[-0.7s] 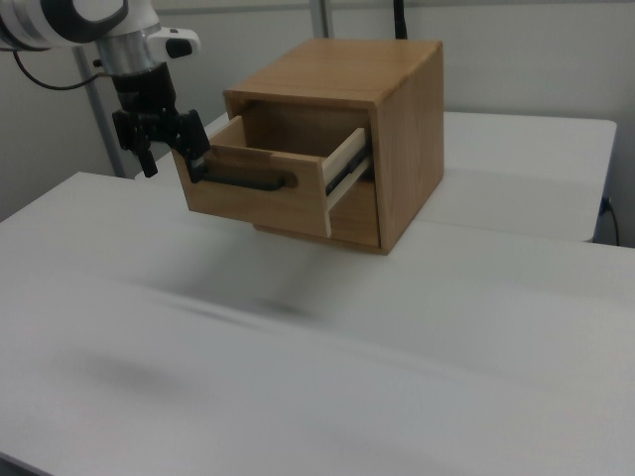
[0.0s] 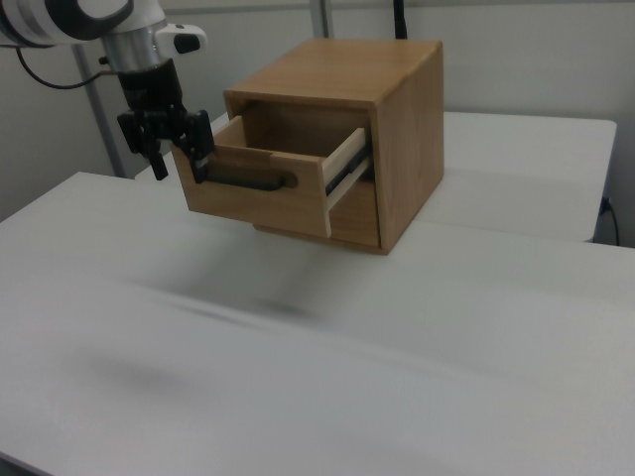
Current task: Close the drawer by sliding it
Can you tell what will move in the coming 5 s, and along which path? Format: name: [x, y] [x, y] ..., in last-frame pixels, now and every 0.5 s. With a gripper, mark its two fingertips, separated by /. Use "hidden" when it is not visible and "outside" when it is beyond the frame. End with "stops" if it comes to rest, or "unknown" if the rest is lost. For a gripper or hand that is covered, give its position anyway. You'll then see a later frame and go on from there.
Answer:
wooden drawer with black handle: [272, 174] [272, 174] [272, 174] [276, 169] [288, 158] [300, 146] [303, 142] stops
gripper: [203, 181]/[166, 179] [189, 188]/[187, 188] [209, 201]/[208, 201] [237, 216]/[237, 216] [266, 200]/[265, 199] [298, 166]/[298, 165] [306, 152]/[306, 152] [301, 159]/[301, 159] [251, 181]/[250, 181] [199, 191]/[199, 191] [187, 199]/[163, 195]

